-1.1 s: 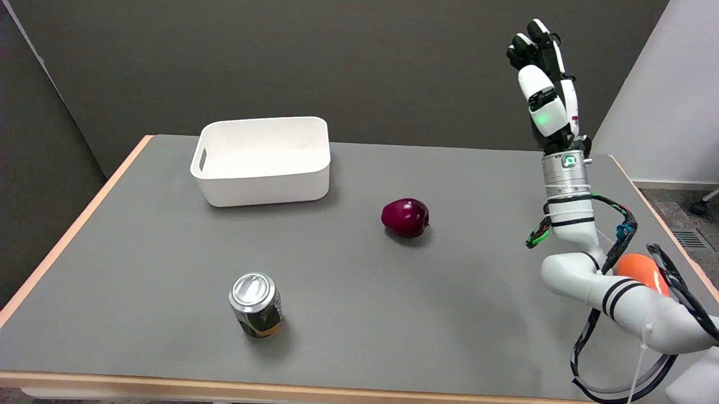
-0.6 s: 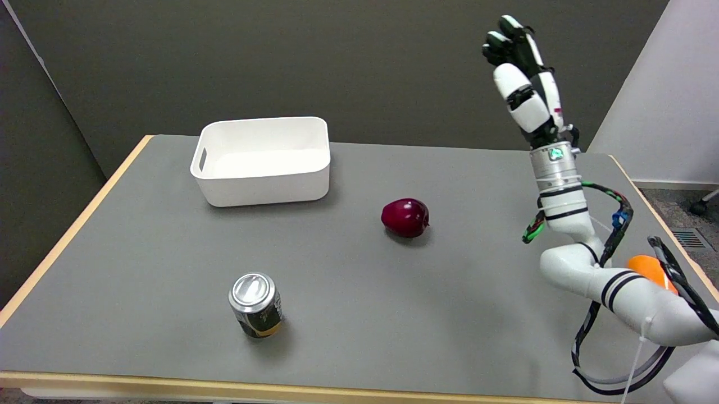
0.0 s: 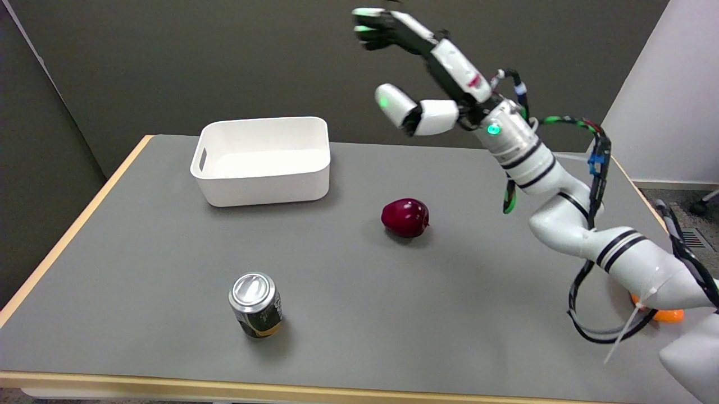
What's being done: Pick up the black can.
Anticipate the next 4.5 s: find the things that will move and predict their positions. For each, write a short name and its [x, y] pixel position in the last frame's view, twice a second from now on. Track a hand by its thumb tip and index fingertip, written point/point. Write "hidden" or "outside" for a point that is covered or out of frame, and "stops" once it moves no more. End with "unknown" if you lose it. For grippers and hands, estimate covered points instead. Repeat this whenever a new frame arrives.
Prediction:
five-fingered robot hand: [381, 91]/[355, 13] [300, 157]/[235, 76] [281, 255]/[196, 184] [288, 315]/[197, 256] [283, 319]/[190, 269] [269, 321]/[179, 272] [263, 324]/[176, 275] [265, 320]/[186, 279] [275, 299]/[209, 284] [277, 286]/[220, 274]

